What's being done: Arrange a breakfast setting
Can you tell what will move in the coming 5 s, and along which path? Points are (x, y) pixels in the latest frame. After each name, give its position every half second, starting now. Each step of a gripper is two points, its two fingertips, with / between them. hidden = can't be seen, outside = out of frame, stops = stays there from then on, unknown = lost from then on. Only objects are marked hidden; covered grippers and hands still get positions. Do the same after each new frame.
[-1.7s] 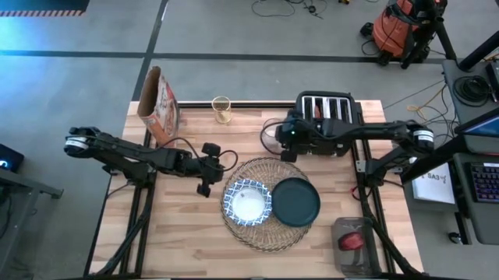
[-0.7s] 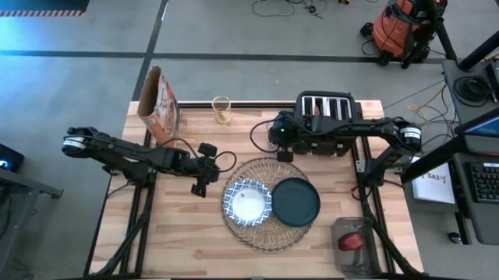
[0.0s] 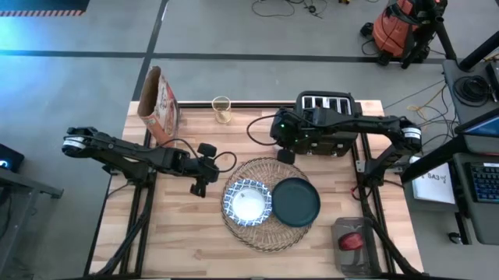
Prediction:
robot's right gripper: (275, 141)/(275, 141) (273, 159)/(273, 159) (274, 168)/(274, 168) (278, 177)/(278, 177) (282, 174)/(282, 174) (282, 174)/(283, 173) (279, 173)/(279, 171) (279, 172)/(279, 171) (280, 174)/(280, 174) (276, 173)/(276, 172) (276, 171)/(276, 171)

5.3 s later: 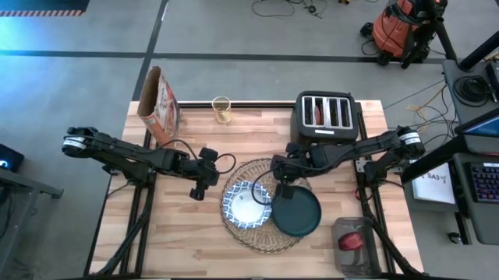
robot's left gripper: (219, 175)/(217, 181) (219, 176)/(217, 182) (222, 167)/(221, 173) (224, 151)/(224, 157) (227, 137)/(228, 143) (209, 138)/(212, 144) (202, 146)/(205, 151) (188, 144)/(192, 148) (174, 141)/(179, 143) (172, 144)/(176, 146) (172, 145)/(176, 148)
robot's right gripper: (276, 173)/(276, 171) (277, 173)/(278, 168) (279, 166)/(279, 162) (286, 148)/(286, 143) (294, 137)/(295, 133) (301, 143)/(304, 138) (309, 141)/(311, 136) (312, 144)/(315, 140) (311, 143)/(313, 138) (316, 144)/(317, 140) (314, 147)/(315, 143)

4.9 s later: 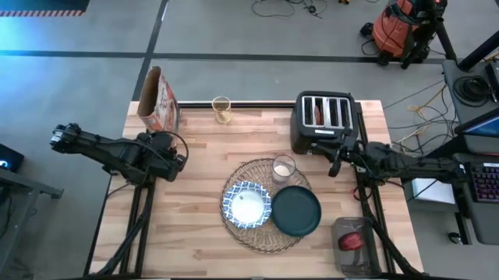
orange and white cereal box: (160, 107) (160, 107) (160, 107) (160, 107) (160, 107) (160, 108) (162, 109) (167, 111) (181, 117) (194, 123) (214, 138)
robot's left gripper: (172, 145)/(176, 147) (172, 146)/(176, 148) (178, 147)/(182, 149) (171, 156)/(176, 159) (157, 146)/(173, 148) (149, 133)/(166, 133) (151, 126)/(167, 124) (159, 124)/(169, 124) (176, 122)/(177, 122) (191, 134)/(191, 135) (204, 148)/(204, 148)

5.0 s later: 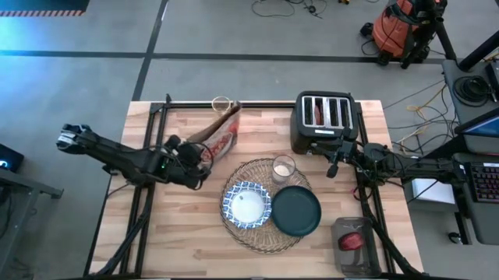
orange and white cereal box: (214, 138) (219, 138) (218, 138) (217, 137) (217, 137) (216, 136) (216, 137) (216, 137) (215, 133) (221, 134) (227, 138)
robot's left gripper: (204, 148)/(204, 148) (208, 147)/(210, 148) (206, 148)/(212, 154) (199, 163)/(205, 169) (204, 164)/(210, 169) (203, 160)/(212, 166) (202, 156)/(212, 162) (205, 158)/(213, 163) (206, 155)/(213, 158) (211, 156)/(211, 156) (211, 160)/(211, 160)

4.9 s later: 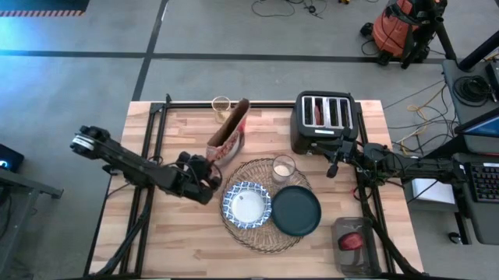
orange and white cereal box: (228, 136) (220, 145) (203, 167) (194, 193) (196, 214) (200, 222) (205, 220) (209, 217) (211, 214) (214, 211) (215, 211)
robot's left gripper: (213, 161)/(213, 161) (198, 160)/(198, 160) (180, 178)/(180, 178) (172, 205)/(172, 205) (175, 221)/(175, 221) (182, 227)/(182, 227) (191, 219)/(191, 219) (197, 210)/(197, 210) (203, 207)/(203, 207) (206, 203)/(206, 203) (206, 203)/(206, 203)

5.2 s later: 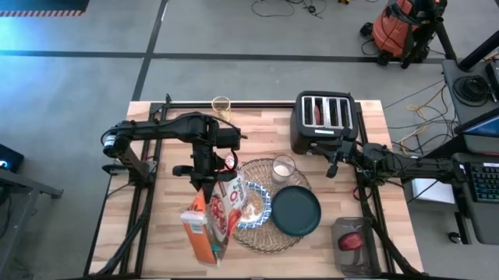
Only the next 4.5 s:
orange and white cereal box: (215, 211) (213, 213) (214, 212) (209, 216) (201, 219) (201, 216) (212, 206) (214, 193) (211, 178) (213, 166)
robot's left gripper: (206, 203)/(206, 203) (205, 206)/(205, 206) (205, 206)/(205, 206) (200, 212)/(200, 212) (186, 224)/(186, 224) (183, 223)/(183, 223) (189, 216)/(189, 216) (192, 209)/(192, 209) (190, 188)/(190, 188) (194, 178)/(194, 178)

